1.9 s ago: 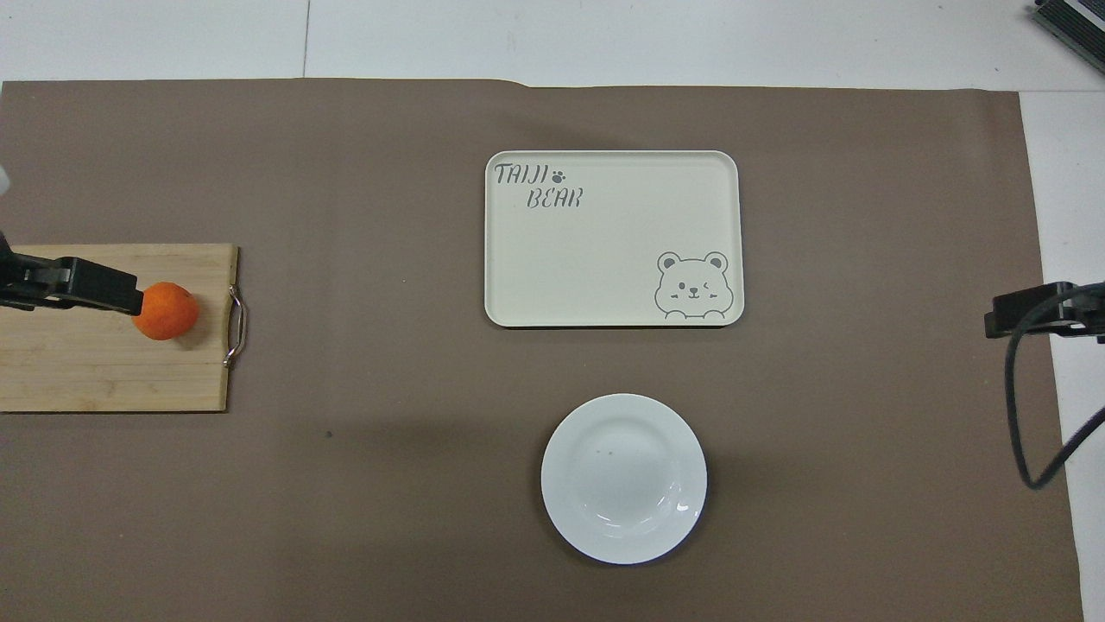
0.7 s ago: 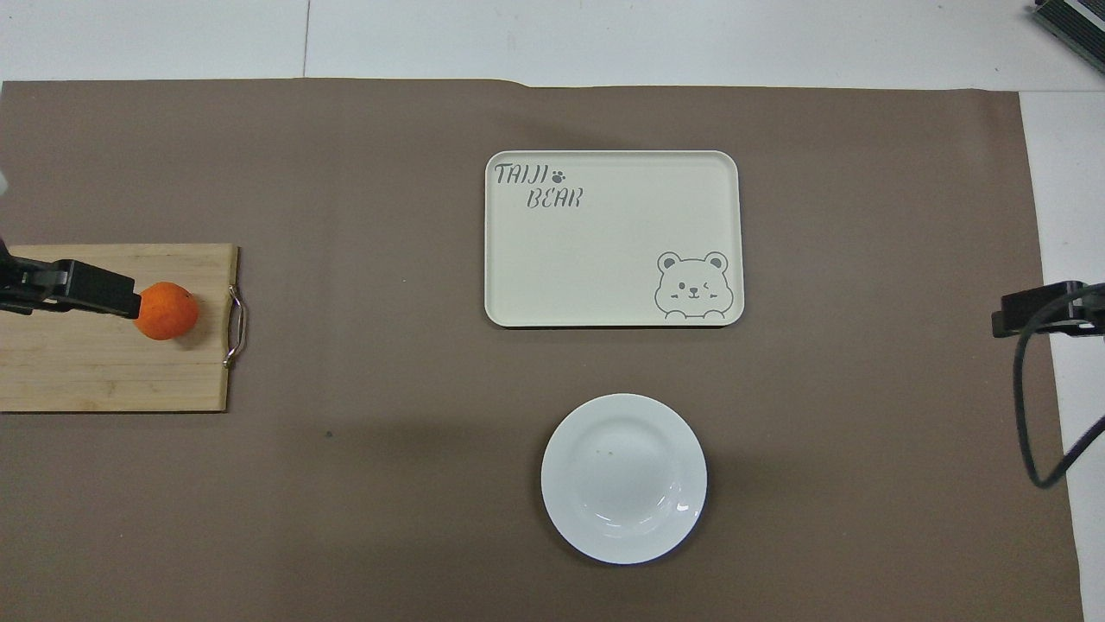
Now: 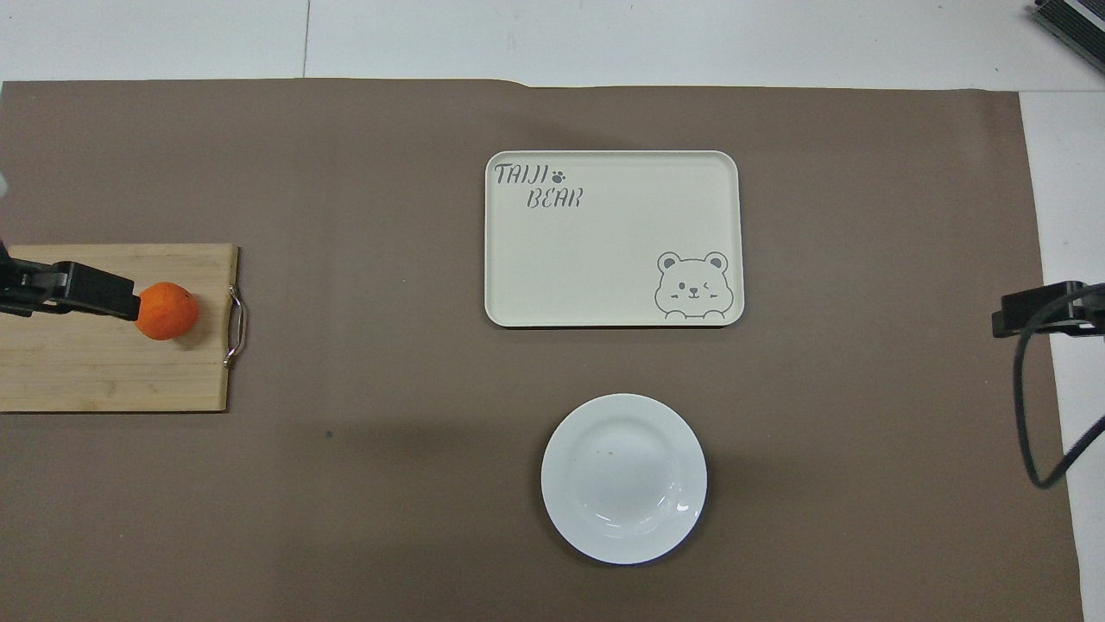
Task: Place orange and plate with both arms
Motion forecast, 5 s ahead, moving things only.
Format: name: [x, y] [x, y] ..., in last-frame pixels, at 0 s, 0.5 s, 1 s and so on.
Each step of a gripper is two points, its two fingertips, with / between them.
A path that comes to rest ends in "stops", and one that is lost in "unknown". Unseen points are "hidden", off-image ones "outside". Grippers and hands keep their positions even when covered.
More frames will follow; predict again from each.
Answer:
robot's left gripper: [127, 307]/[27, 304] [125, 310]/[25, 308] [101, 324]/[3, 321] [75, 323]/outside [75, 309]/outside [112, 296]/[36, 289] [153, 296]/[85, 287] [181, 300]/[118, 292] [191, 307]/[130, 301] stops

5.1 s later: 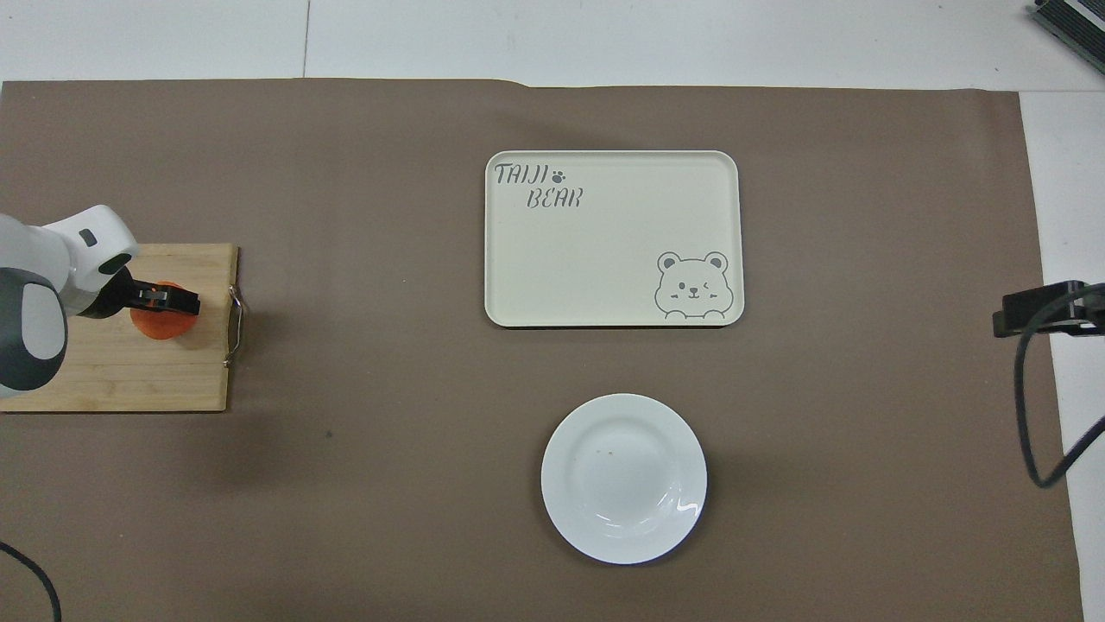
orange: [164, 311] [157, 306] [86, 285] [64, 289] [223, 296] [348, 335] [464, 392] hidden [632, 501] hidden [634, 505]
robot's left gripper: [189, 306]/[137, 301] [168, 291]/[113, 288] [116, 278]/[51, 280] [159, 276]/[90, 283] [313, 290]/[244, 302] [437, 342]/[371, 355] [563, 404]/[503, 418] [629, 456]/[572, 467] [655, 488]/[602, 498] [628, 438]/[562, 452] [510, 328]/[439, 342]

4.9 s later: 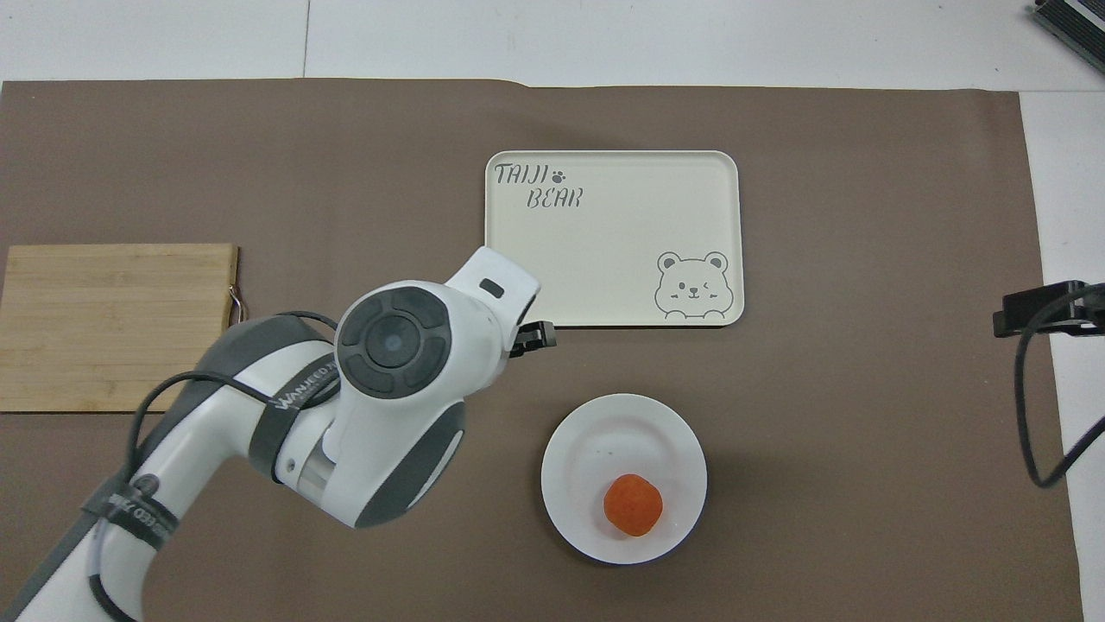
robot's left gripper: [534, 344]/[464, 359] [365, 282]/[289, 291] [205, 273]/[122, 277] [144, 285]/[49, 288] [145, 301]/[50, 304] stops
robot's right gripper: outside/[1004, 325] outside/[1004, 325] outside/[1004, 325] outside/[1009, 326] outside/[1012, 310] [1050, 325]/[963, 323] [901, 350]/[847, 348] [797, 393]/[763, 402] [752, 430]/[727, 441] [704, 453]/[678, 461] [701, 470]/[675, 475]

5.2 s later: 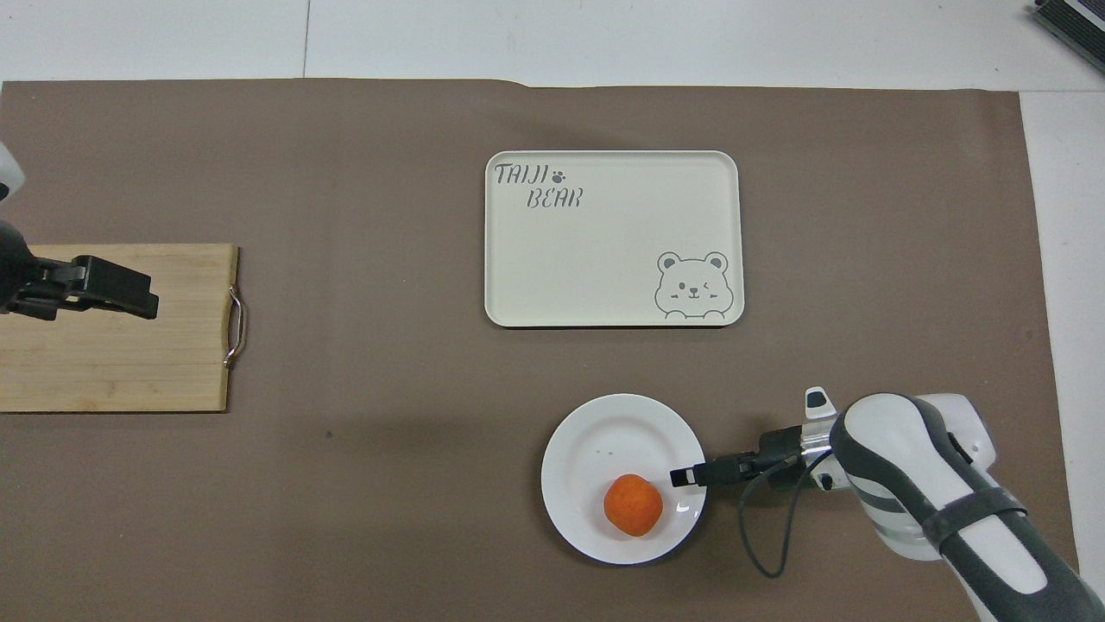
orange: [634, 505] [634, 504] [623, 501] [618, 492] [632, 409] [620, 358] [600, 274] [594, 239] [618, 223] stops
white round plate: [623, 479] [623, 479] [615, 475] [611, 464] [625, 383] [615, 335] [608, 266] [605, 254] stops
robot's right gripper: [699, 471]/[675, 476] [683, 479]/[674, 481] [676, 477]/[675, 477] [678, 458]/[676, 458] [688, 401]/[687, 401] [672, 326]/[671, 325] [666, 275]/[665, 274] [663, 270]/[661, 268] [661, 276]/[659, 274] [662, 274]/[656, 269] [700, 270]/[671, 252]

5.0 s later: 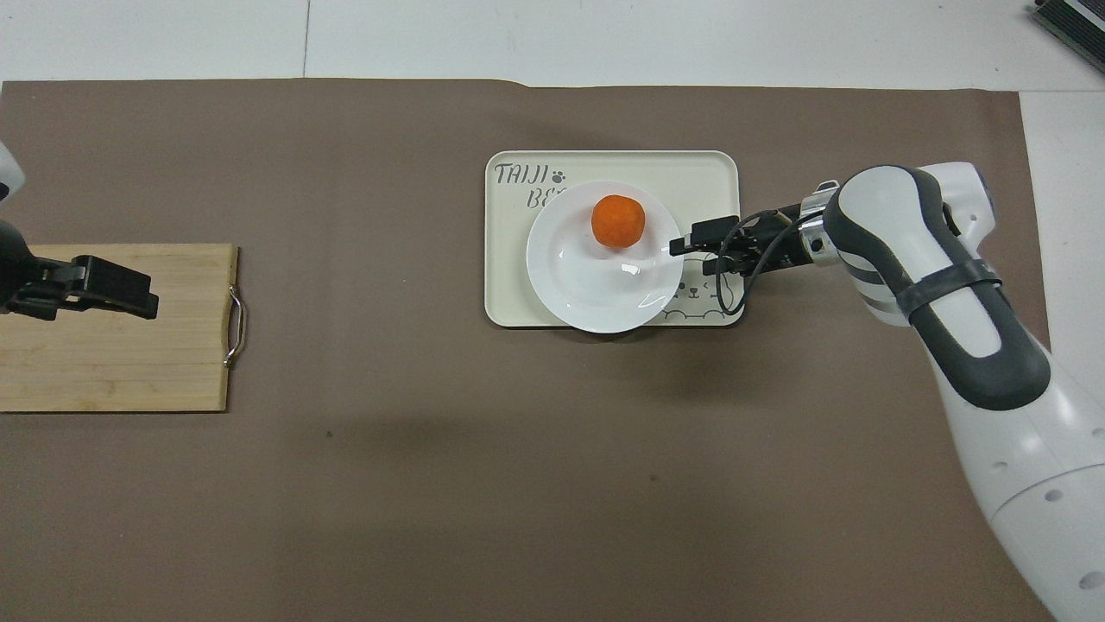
robot's right gripper: [698, 271]/[670, 253] [770, 252]/[724, 244] [867, 253]/[804, 252] [966, 259]/[891, 259] [1034, 289]/[946, 285] outside/[1021, 305] [1095, 327]/[992, 323] [1097, 330]/[994, 329] outside/[1007, 325] stops

